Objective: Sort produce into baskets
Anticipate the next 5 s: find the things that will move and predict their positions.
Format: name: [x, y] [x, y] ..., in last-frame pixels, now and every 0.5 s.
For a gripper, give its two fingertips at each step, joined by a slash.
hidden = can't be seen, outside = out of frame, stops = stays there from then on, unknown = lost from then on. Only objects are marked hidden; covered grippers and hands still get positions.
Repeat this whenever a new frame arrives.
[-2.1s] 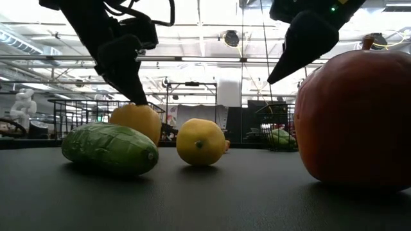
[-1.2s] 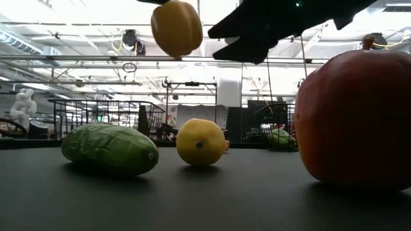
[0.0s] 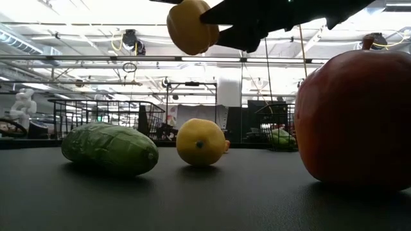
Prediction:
yellow bell pepper: [193, 26] [193, 24] [193, 25] [191, 27] [188, 28] [186, 31] [187, 62] [198, 126] [207, 132] [209, 133] [211, 133]
yellow lemon: [200, 142] [200, 142] [200, 142] [200, 142] [200, 142] [200, 142] [200, 142] [193, 142] [186, 141] [196, 142] [205, 142]
green cucumber: [110, 150] [110, 150] [110, 150] [110, 150] [110, 150] [110, 150] [110, 150] [107, 150] [103, 150] stops
left gripper: [191, 0]/[184, 3] [192, 0]/[186, 0] [191, 0]/[185, 0] [190, 0]/[184, 1] [189, 0]/[183, 2] [192, 2]/[186, 6] [193, 6]/[188, 10] [175, 33]/[173, 38] [154, 69]/[152, 73] [155, 89]/[152, 94] [155, 110]/[152, 115]
right gripper: [200, 19]/[207, 42] [201, 13]/[208, 40] [200, 15]/[208, 39] [200, 17]/[207, 38] [200, 20]/[206, 36] [200, 21]/[205, 36] [200, 22]/[204, 34] [210, 38]/[211, 50] [222, 62]/[223, 73] [215, 71]/[229, 84] [209, 80]/[234, 95]

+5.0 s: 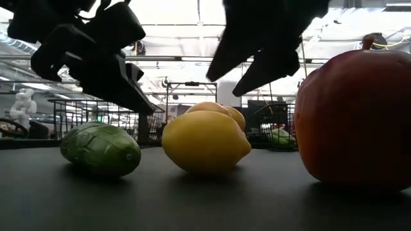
yellow bell pepper: [211, 133] [211, 133] [213, 133] [220, 133] [224, 124] [229, 79] [267, 64] [304, 49] hidden hidden hidden
left gripper: [155, 110]/[152, 115] [160, 116]/[156, 121] [163, 121]/[159, 127] [164, 122]/[160, 127] [165, 121]/[161, 126] [163, 111]/[158, 116] [158, 107]/[153, 112] [153, 104]/[148, 108] [158, 99]/[154, 103] stops
right gripper: [209, 80]/[234, 95] [197, 92]/[233, 104] [187, 106]/[231, 115] [188, 125]/[232, 129] [194, 120]/[232, 121] [204, 84]/[234, 80] [249, 69]/[274, 65] [295, 53]/[313, 50] [301, 93]/[319, 91] [303, 118]/[327, 116] [290, 94]/[317, 92]

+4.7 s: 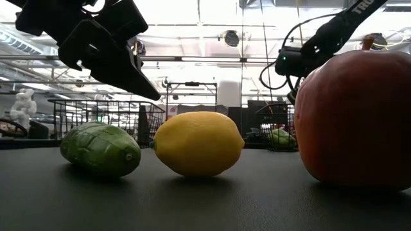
orange carrot: hidden hidden hidden hidden hidden hidden hidden hidden hidden [230, 137] [232, 115]
left gripper: [161, 96]/[157, 101] [159, 98]/[155, 102] [156, 76]/[153, 81] [183, 93]/[173, 98] [205, 112]/[180, 118] [209, 135]/[176, 137] [209, 141]/[178, 142] [207, 144]/[189, 145] [206, 144]/[195, 145] [208, 135]/[201, 136] [213, 112]/[206, 115]
right gripper: [302, 119]/[331, 117] [283, 78]/[308, 76] [267, 57]/[286, 65] [268, 63]/[275, 67] [268, 65]/[271, 68] [268, 65]/[272, 69] [268, 65]/[272, 69] [268, 65]/[272, 69] [268, 65]/[272, 69] [269, 66]/[274, 69] [271, 66]/[279, 71]

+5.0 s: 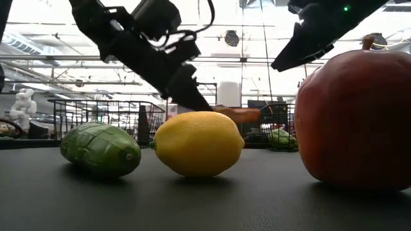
orange carrot: [232, 115] [234, 83] [235, 81] [236, 80] [236, 80] [235, 82] [235, 82] [262, 74] [284, 85] [292, 110] [299, 136]
left gripper: [213, 112]/[206, 115] [209, 83]/[204, 85] [210, 80]/[204, 82] [210, 80]/[204, 81] [210, 80]/[204, 82] [209, 82]/[200, 83] [198, 65]/[188, 67] [176, 56]/[170, 59] [166, 58]/[162, 61] stops
right gripper: [271, 66]/[279, 71] [262, 67]/[270, 77] [247, 72]/[258, 80] [246, 77]/[254, 83] [246, 80]/[252, 84] [246, 82]/[252, 85] [248, 82]/[253, 85] [273, 75]/[277, 76] [288, 69]/[294, 71] [285, 68]/[296, 71] [283, 68]/[297, 71]

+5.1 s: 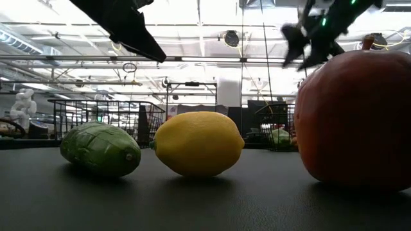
small dark green vegetable: hidden hidden hidden hidden hidden hidden hidden hidden [292, 57] [285, 102] hidden
left gripper: [166, 58]/[162, 62] [165, 57]/[161, 61] [164, 55]/[160, 59] [166, 53]/[162, 57] [167, 52]/[164, 56] stops
right gripper: [283, 67]/[297, 71] [309, 87]/[334, 88] [332, 108]/[366, 108] [340, 137]/[379, 137] [340, 148]/[374, 148] [346, 151]/[365, 151] [328, 124]/[343, 124] [306, 91]/[317, 91] [283, 58]/[292, 58] [279, 102]/[289, 102] [275, 123]/[290, 123]

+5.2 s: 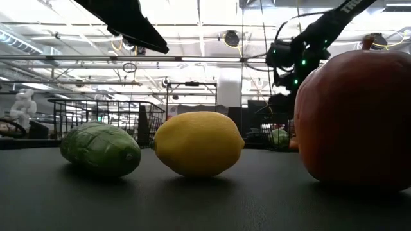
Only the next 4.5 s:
green cucumber: [101, 150] [101, 150] [101, 150] [101, 150] [101, 150] [101, 150] [100, 142] [98, 123] [96, 104] [130, 39]
left gripper: [169, 49]/[166, 53] [169, 49]/[166, 53] [161, 50]/[159, 52] [124, 61]/[131, 55] [94, 91]/[120, 84] [63, 121]/[109, 113] [44, 138]/[102, 129] [42, 134]/[99, 124] [40, 130]/[97, 120] [85, 73]/[110, 78]
right gripper: [274, 125]/[292, 125] [275, 70]/[288, 72] [267, 36]/[275, 47] [257, 55]/[262, 66] [249, 50]/[254, 62] [242, 44]/[245, 58] [237, 40]/[240, 56] [236, 39]/[239, 55] [235, 37]/[238, 55] [216, 32]/[220, 53]

